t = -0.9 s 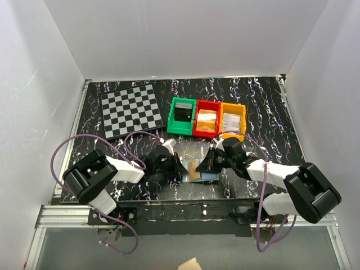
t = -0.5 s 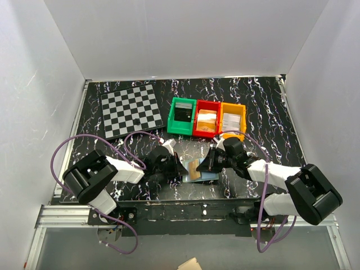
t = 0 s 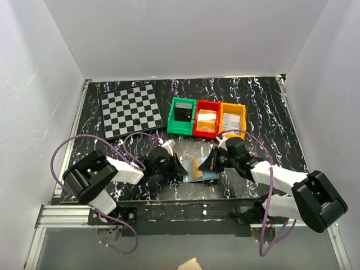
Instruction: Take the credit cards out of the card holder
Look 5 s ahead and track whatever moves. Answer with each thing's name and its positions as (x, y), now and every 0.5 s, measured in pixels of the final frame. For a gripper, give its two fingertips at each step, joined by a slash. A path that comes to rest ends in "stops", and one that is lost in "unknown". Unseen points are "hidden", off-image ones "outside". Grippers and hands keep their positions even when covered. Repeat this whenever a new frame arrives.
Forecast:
gold credit card: (197, 168) (200, 169) (204, 170) (206, 160) (204, 168) (202, 177) (202, 178) (202, 178) (202, 178) (202, 178) (206, 145)
robot's left gripper: (186, 173)/(187, 173) (185, 174)/(186, 174) (184, 175)/(185, 174) (180, 165)/(185, 165) (180, 153)/(187, 159) (190, 165)/(193, 171) (194, 169)/(194, 173) (195, 174)/(195, 174) (194, 173)/(194, 174) (194, 172)/(194, 174) (176, 151)/(180, 154)
robot's right gripper: (199, 167)/(199, 167) (202, 168)/(202, 168) (206, 170)/(206, 170) (210, 161)/(210, 161) (205, 167)/(205, 167) (205, 176)/(205, 176) (205, 176)/(205, 176) (205, 176)/(205, 176) (203, 173)/(203, 173) (203, 172)/(203, 172) (207, 142)/(207, 142)

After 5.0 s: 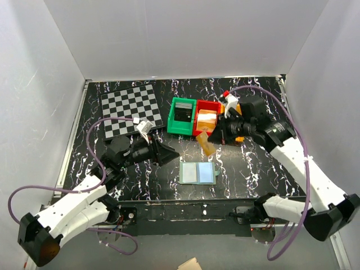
gold credit card: (206, 143) (218, 119) (209, 123) (208, 125) stops
robot's left gripper: (175, 150)/(179, 154) (172, 155)/(176, 157) (173, 158)/(177, 160) (174, 160)/(178, 161) (174, 161)/(178, 162) (174, 163)/(178, 164) (174, 164)/(178, 164) (174, 165)/(178, 166) (174, 166)/(178, 166) (174, 166)/(178, 167) (170, 164)/(176, 165)
robot's right gripper: (208, 139)/(208, 139) (217, 116)/(217, 116) (205, 119)/(205, 119) (207, 122)/(207, 122) (207, 124)/(207, 124) (206, 128)/(206, 128) (206, 127)/(206, 127) (203, 126)/(203, 126) (204, 125)/(204, 125) (205, 124)/(206, 121) (209, 100)/(219, 94)

